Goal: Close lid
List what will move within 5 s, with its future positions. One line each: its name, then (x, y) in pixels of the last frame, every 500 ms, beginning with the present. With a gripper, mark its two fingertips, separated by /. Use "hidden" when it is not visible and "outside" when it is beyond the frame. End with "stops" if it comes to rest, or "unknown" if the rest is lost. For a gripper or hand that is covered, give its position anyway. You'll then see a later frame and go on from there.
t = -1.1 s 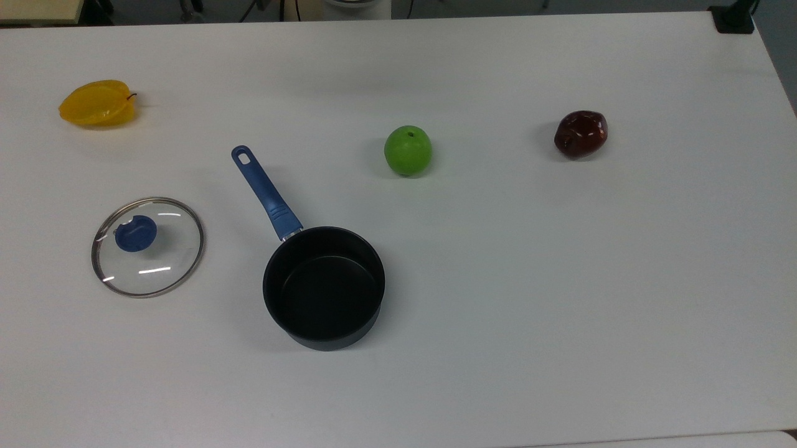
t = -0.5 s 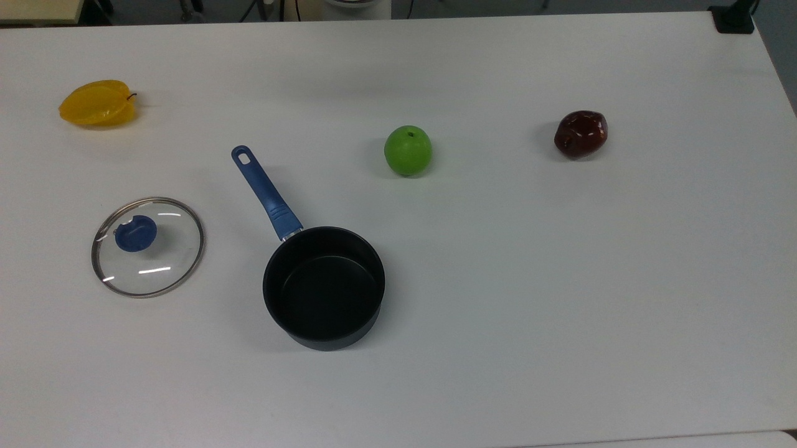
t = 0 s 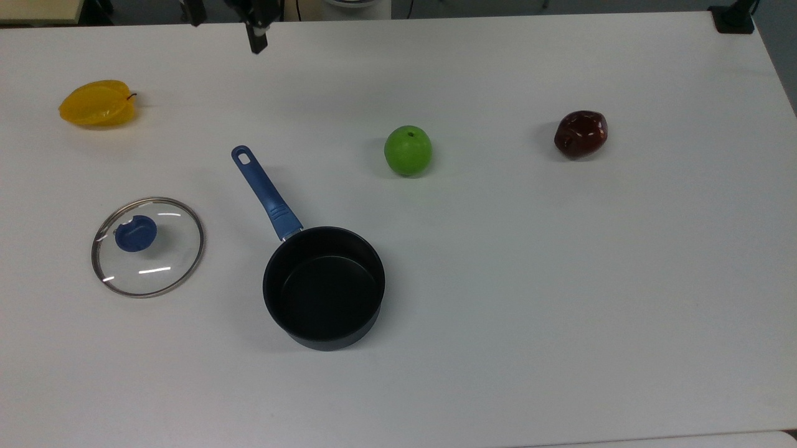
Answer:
glass lid with blue knob: (148, 246) (148, 246) (148, 246) (148, 246) (148, 246) (148, 246) (148, 248) (135, 249) (116, 238) (195, 235) (278, 246)
gripper: (201, 23)/(257, 47) (205, 69)/(248, 102) (161, 130)/(193, 171) (119, 192)/(144, 234) (128, 209)/(149, 249) (130, 220)/(151, 260) (135, 232)/(150, 257) (124, 233)/(138, 258) (100, 221)/(113, 248) (177, 211)/(196, 239) (268, 221)/(290, 249)

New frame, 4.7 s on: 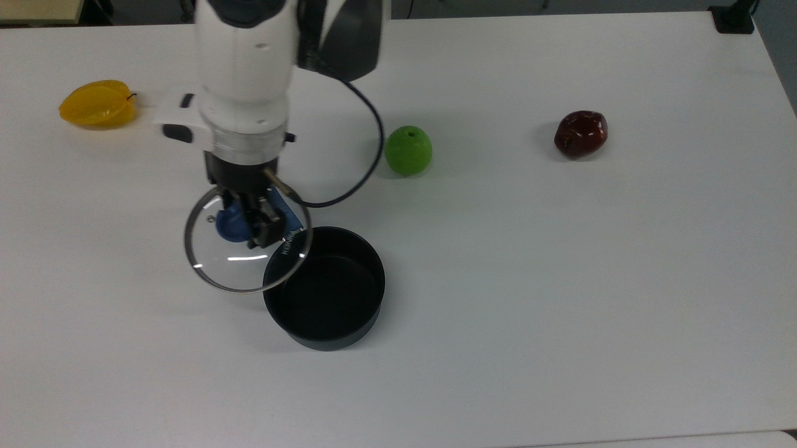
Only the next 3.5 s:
glass lid with blue knob: (248, 235) (306, 256) (309, 279) (323, 285) stops
gripper: (231, 216)/(252, 244) (292, 234)/(313, 262) (296, 260)/(315, 287) (310, 266)/(330, 294) (314, 266)/(334, 294) (306, 248)/(340, 293) (279, 148)/(329, 184) (261, 49)/(323, 66)

